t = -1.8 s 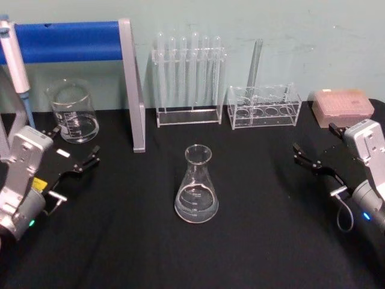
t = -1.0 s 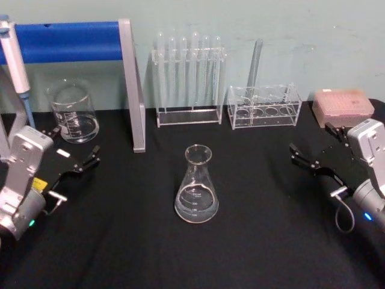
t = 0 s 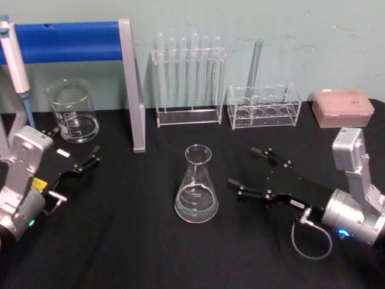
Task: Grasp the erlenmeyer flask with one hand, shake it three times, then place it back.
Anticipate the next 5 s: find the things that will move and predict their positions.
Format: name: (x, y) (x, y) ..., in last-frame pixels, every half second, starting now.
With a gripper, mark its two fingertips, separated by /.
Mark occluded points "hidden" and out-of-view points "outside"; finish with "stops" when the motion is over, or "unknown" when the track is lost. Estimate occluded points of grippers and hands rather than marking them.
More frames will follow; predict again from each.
glass erlenmeyer flask: (197, 187) (197, 187) (197, 187) (197, 187) (197, 187) (197, 187) (198, 186) (199, 184) (205, 160) (217, 123) (214, 119)
robot's right gripper: (232, 182)/(254, 153) (209, 184)/(227, 155) (192, 181)/(209, 152) (185, 179)/(203, 150) (186, 179)/(203, 150) (187, 176)/(201, 152) (190, 170)/(198, 157) (190, 170)/(198, 157) (196, 146)/(206, 134) (216, 96)/(231, 87) (217, 94)/(233, 86)

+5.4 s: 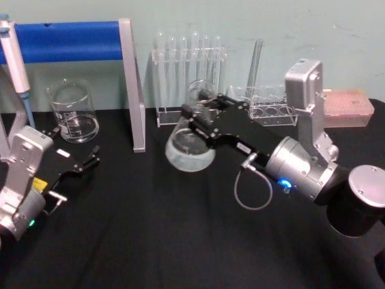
glass erlenmeyer flask: (193, 129) (153, 154) (173, 144) (232, 118) (259, 113) (218, 130) (178, 148) (197, 135) (240, 118) (266, 113) (224, 127)
robot's right gripper: (187, 109)/(201, 98) (143, 136)/(155, 120) (158, 126)/(171, 111) (232, 93)/(247, 82) (278, 86)/(295, 78) (230, 102)/(245, 92) (166, 131)/(178, 116) (173, 121)/(186, 107) (245, 93)/(261, 83) (273, 90)/(289, 81) (218, 107)/(232, 95)

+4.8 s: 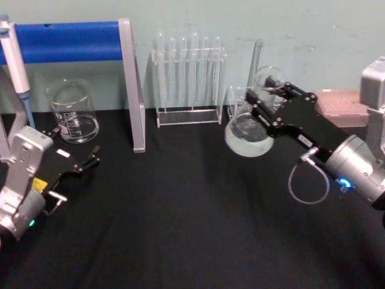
glass erlenmeyer flask: (254, 116) (198, 137) (170, 148) (220, 124) (283, 110) (282, 111) (239, 122) (190, 136) (180, 139) (181, 142) (189, 158)
robot's right gripper: (251, 95)/(266, 85) (176, 126)/(188, 112) (154, 134)/(165, 119) (208, 104)/(222, 92) (290, 86)/(307, 78) (289, 88)/(305, 80) (211, 109)/(225, 97) (175, 119)/(188, 106) (173, 119)/(186, 106) (173, 122)/(185, 108) (181, 139)/(191, 125)

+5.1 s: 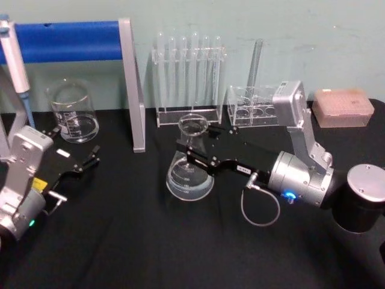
glass erlenmeyer flask: (191, 161) (191, 173) (191, 183) (190, 187) (190, 192) (190, 195) stops
robot's right gripper: (182, 144)/(193, 130) (182, 156)/(192, 142) (181, 168)/(189, 154) (180, 174)/(188, 160) (179, 177)/(187, 163) (180, 180)/(188, 166) (181, 180)/(189, 167) (181, 180)/(188, 166) (181, 180)/(188, 167) (178, 186)/(191, 163) (177, 190)/(194, 159)

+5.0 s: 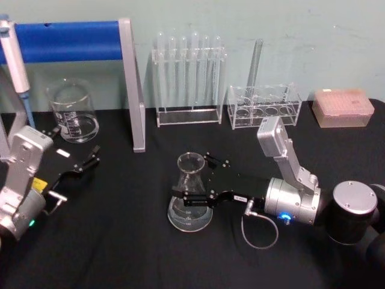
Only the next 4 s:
robot's right gripper: (177, 190)/(194, 159) (177, 190)/(194, 160) (187, 197)/(204, 165) (215, 191)/(234, 160) (247, 124)/(278, 110) (252, 124)/(285, 118) (249, 142)/(281, 136) stops

